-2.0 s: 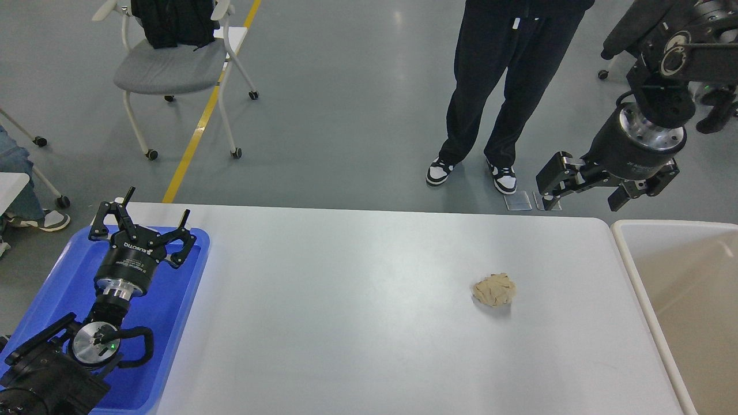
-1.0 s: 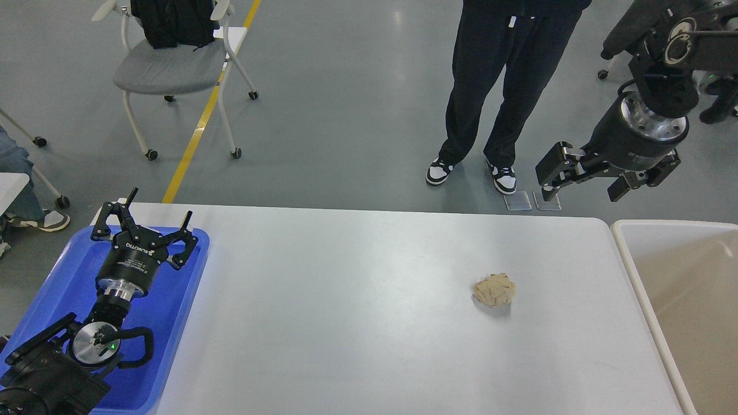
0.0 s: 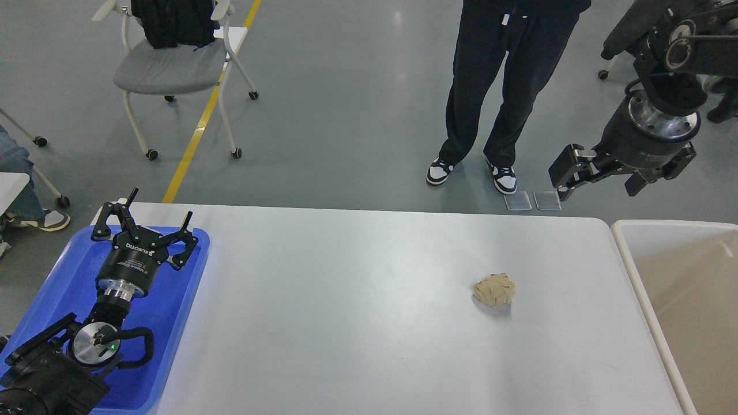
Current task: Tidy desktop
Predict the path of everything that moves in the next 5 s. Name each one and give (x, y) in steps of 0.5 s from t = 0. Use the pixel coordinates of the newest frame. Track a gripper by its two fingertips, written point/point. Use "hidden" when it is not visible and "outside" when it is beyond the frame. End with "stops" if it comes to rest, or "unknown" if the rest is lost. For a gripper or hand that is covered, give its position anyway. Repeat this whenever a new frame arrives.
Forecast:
robot's right gripper: (553, 186)/(613, 185) (555, 187)/(615, 184) (550, 185)/(610, 182) (515, 187)/(573, 187) (523, 184)/(581, 184) (524, 172)/(583, 172) (524, 169)/(584, 168) (515, 198)/(570, 196) (502, 221)/(554, 221) (487, 239)/(535, 239) (470, 256)/(516, 257)

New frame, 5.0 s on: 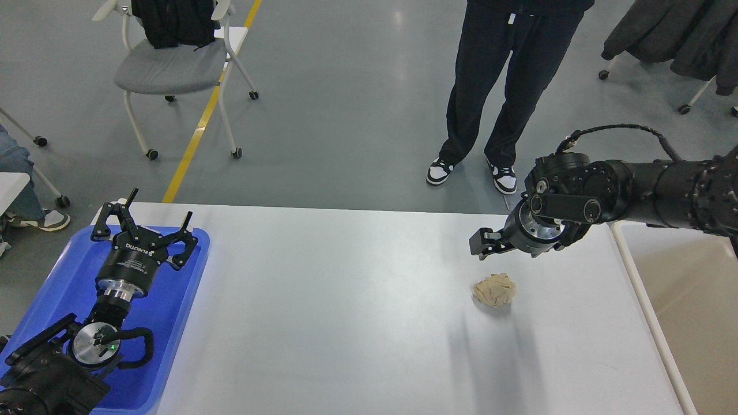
crumpled brown paper ball: (495, 290) (495, 290) (495, 290) (495, 290) (495, 290) (494, 291) (493, 293) (489, 284) (514, 259) (538, 209) (569, 179)
robot's right gripper: (471, 255)/(516, 255) (467, 263)/(512, 265) (476, 269)/(519, 273) (478, 271)/(520, 277) (470, 274)/(511, 281) (473, 276)/(509, 283) (487, 286)/(487, 286) (482, 279)/(482, 279) (505, 250)/(505, 250) (524, 195)/(524, 195) (542, 161)/(542, 161)

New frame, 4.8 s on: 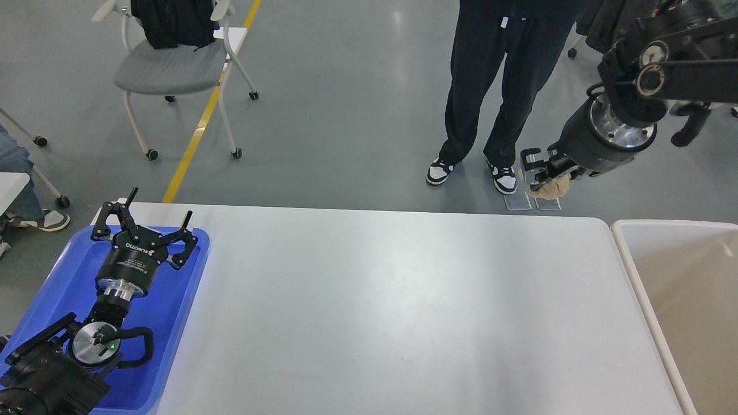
crumpled brown paper ball: (549, 183) (608, 171) hidden hidden hidden hidden hidden hidden (720, 319) hidden hidden
robot's right gripper: (535, 171)/(535, 171) (577, 150)/(577, 150) (702, 187)/(702, 187) outside outside outside outside outside (724, 286)/outside (731, 275)/outside (728, 235)/outside

